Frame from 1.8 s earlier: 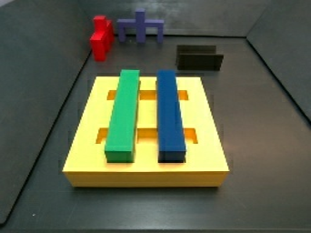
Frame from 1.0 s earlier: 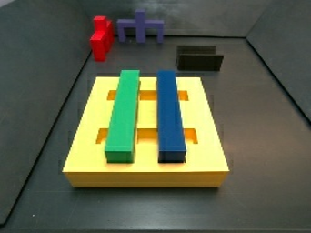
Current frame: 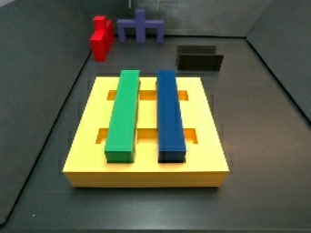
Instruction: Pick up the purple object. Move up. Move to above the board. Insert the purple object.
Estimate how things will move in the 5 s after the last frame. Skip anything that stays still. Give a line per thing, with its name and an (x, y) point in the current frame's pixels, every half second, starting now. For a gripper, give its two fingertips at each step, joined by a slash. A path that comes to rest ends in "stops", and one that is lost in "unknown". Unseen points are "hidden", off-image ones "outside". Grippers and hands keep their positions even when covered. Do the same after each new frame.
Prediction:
robot gripper: (130, 8)/(157, 10) (130, 13)/(157, 16) (131, 16)/(157, 19) (130, 16)/(157, 19) (135, 16)/(152, 18) (139, 15)/(151, 16) (138, 13)/(150, 14) outside outside outside outside

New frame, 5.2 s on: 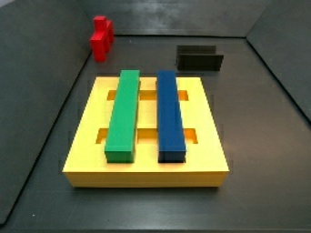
purple three-legged block: hidden hidden (148, 0) (146, 12) (145, 35) (142, 65) (138, 86) (140, 94) (139, 98) (137, 99) (135, 99)
robot gripper: outside outside outside outside outside (122, 49)/(159, 48) (119, 74)/(152, 72) (121, 83)/(155, 81) (121, 87)/(154, 86) (119, 88)/(152, 87) (117, 88)/(150, 87)

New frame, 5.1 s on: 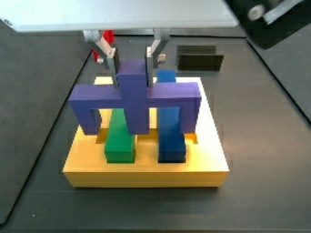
purple three-legged block: (135, 99) (138, 97) (142, 99) (143, 94) (143, 100) (144, 104) (142, 107) (144, 110) (147, 112) stops
robot gripper: (116, 88)/(150, 87) (120, 86)/(154, 86) (124, 89)/(157, 88) (124, 83)/(160, 83) (125, 91)/(159, 91) (127, 94)/(161, 94) (126, 98)/(159, 97) (128, 101)/(160, 100) (132, 104)/(163, 102) stops

